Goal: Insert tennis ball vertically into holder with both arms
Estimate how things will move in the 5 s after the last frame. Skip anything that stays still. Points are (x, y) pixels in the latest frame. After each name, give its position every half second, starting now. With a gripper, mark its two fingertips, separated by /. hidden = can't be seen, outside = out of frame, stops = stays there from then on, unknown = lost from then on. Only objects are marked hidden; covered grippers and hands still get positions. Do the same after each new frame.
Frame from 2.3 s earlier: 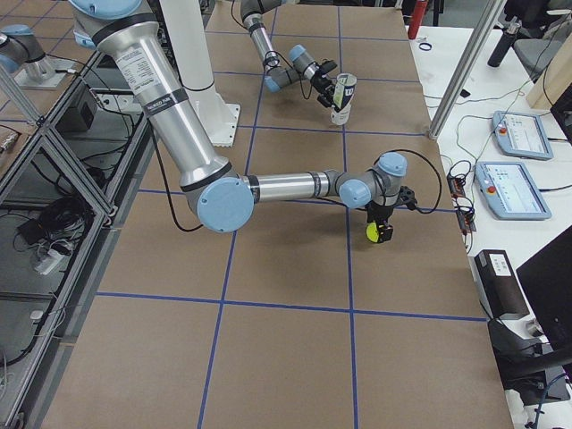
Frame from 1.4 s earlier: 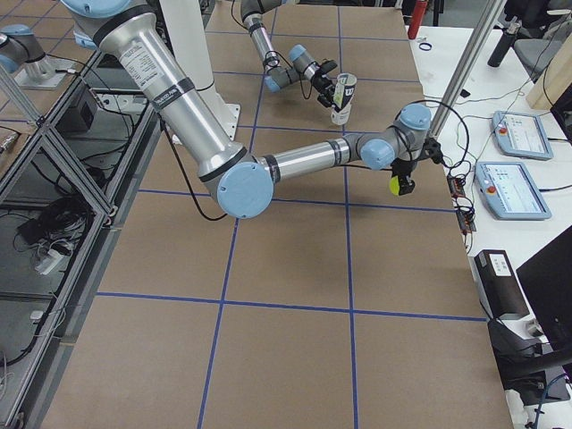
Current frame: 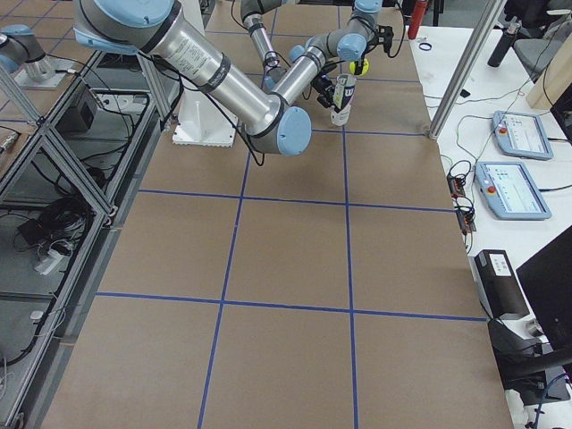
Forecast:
yellow tennis ball: (359, 66) (353, 72) (347, 77) (347, 78) (346, 79) (345, 81) (344, 85) (338, 115) stops
robot's right gripper: (357, 60)/(357, 74) (351, 68)/(350, 82) (345, 71)/(344, 84) (343, 69)/(342, 84) (344, 64)/(341, 83) (348, 65)/(345, 85) (351, 71)/(348, 90) stops

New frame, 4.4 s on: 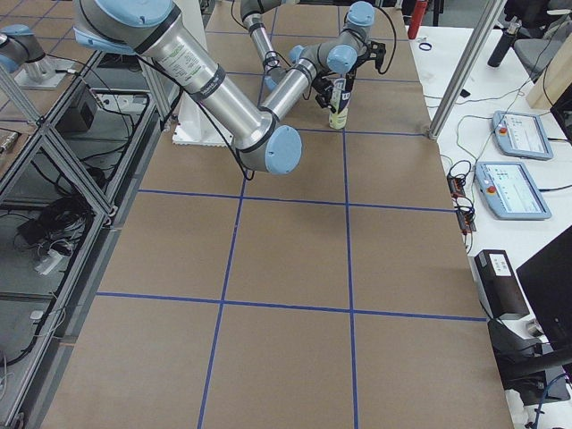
robot's left gripper: (349, 101)/(337, 111) (345, 96)/(333, 105) (341, 92)/(328, 100) (332, 81)/(318, 88) (341, 55)/(329, 62) (347, 29)/(339, 35) (352, 7)/(346, 17) outside/(333, 9) outside/(322, 1) outside outside
robot's right gripper: (351, 71)/(348, 90) (350, 72)/(347, 91) (350, 75)/(347, 95) (356, 87)/(353, 107) (368, 128)/(369, 149) (371, 175)/(378, 197) (356, 221)/(366, 245) (341, 255)/(350, 284) (335, 268)/(344, 298) (327, 281)/(332, 314) (320, 279)/(325, 313)

